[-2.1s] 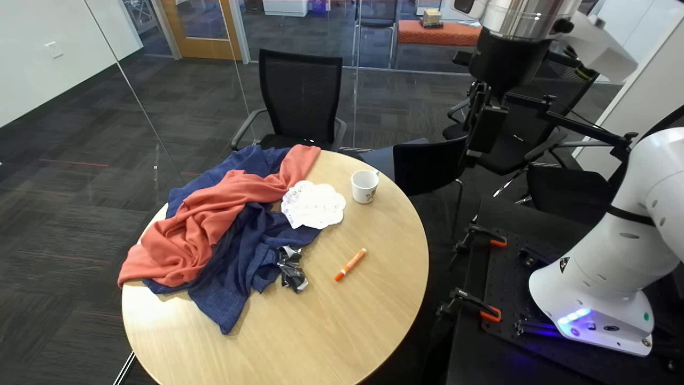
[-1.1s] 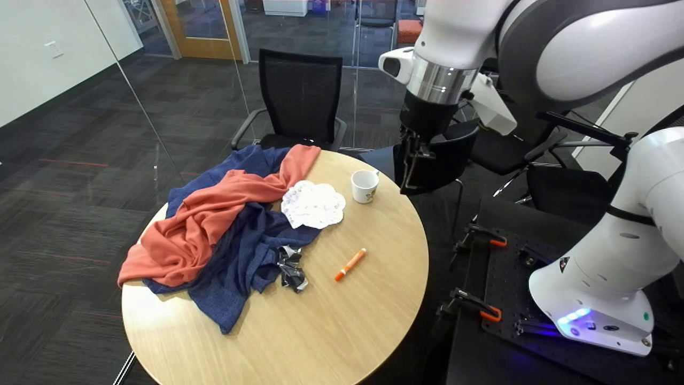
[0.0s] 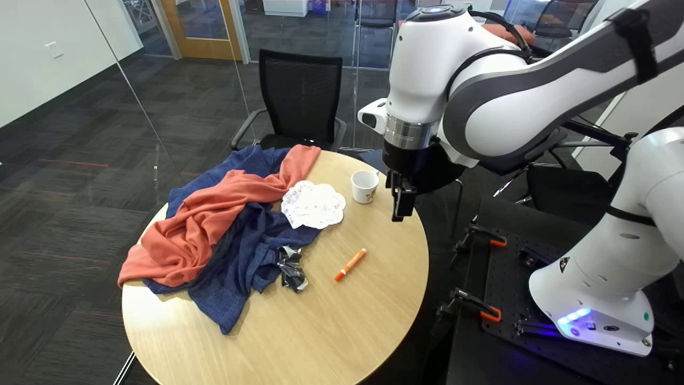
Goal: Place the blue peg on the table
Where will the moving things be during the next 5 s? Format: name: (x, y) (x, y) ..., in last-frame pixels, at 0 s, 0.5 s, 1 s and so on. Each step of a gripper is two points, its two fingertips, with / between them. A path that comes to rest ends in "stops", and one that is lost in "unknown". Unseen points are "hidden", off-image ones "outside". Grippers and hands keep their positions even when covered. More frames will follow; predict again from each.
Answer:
orange marker: (351, 264) (351, 264) (351, 264) (351, 264) (351, 264) (351, 264) (351, 264) (352, 266) (349, 265) (335, 246) (332, 209)
gripper: (389, 187)/(396, 218) (376, 204)/(390, 231) (364, 224)/(380, 250) (353, 243)/(369, 268) (344, 249)/(361, 271) (344, 253)/(361, 274) (344, 255)/(361, 276) (348, 262)/(358, 275) (349, 266)/(352, 270) (329, 246)/(331, 251) (326, 205)/(325, 210)

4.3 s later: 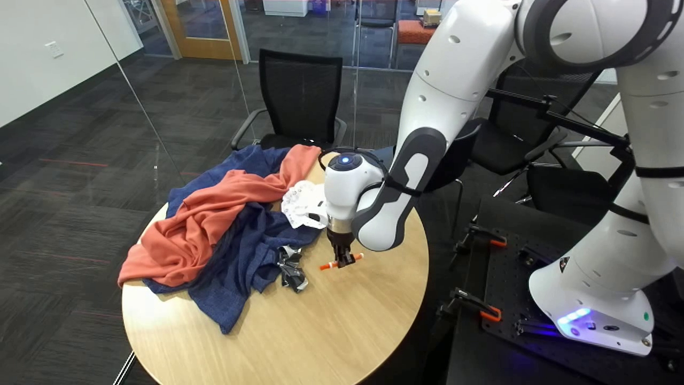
orange marker: (341, 262) (328, 227) (339, 188) (357, 170) (369, 175) (368, 171) (363, 160) (362, 152) hidden hidden hidden
gripper: (338, 260)/(341, 264) (325, 225)/(326, 230) (332, 179)/(330, 184) (357, 166)/(354, 171) (368, 174)/(367, 179) (367, 173)/(365, 177) (362, 157)/(359, 162) (362, 149)/(358, 153) (357, 141)/(352, 144) (359, 134)/(353, 136) (366, 128)/(360, 128)

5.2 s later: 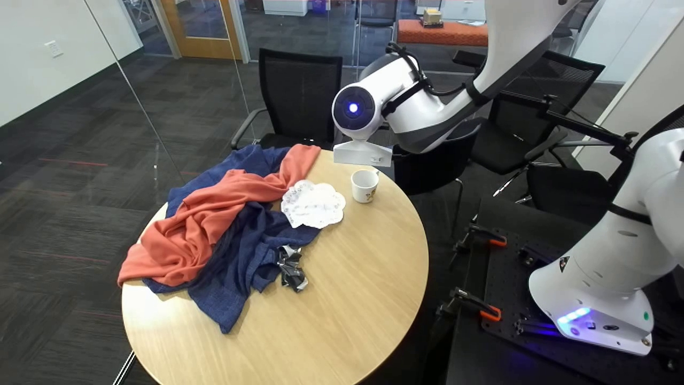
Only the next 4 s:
gripper: (368, 127)/(362, 127) (370, 132)/(365, 131) (372, 142)/(367, 141) (372, 151)/(367, 150) (373, 160)/(368, 159) (374, 168)/(369, 167) (377, 174)/(365, 172) (376, 162)/(351, 158) (378, 141)/(350, 137)

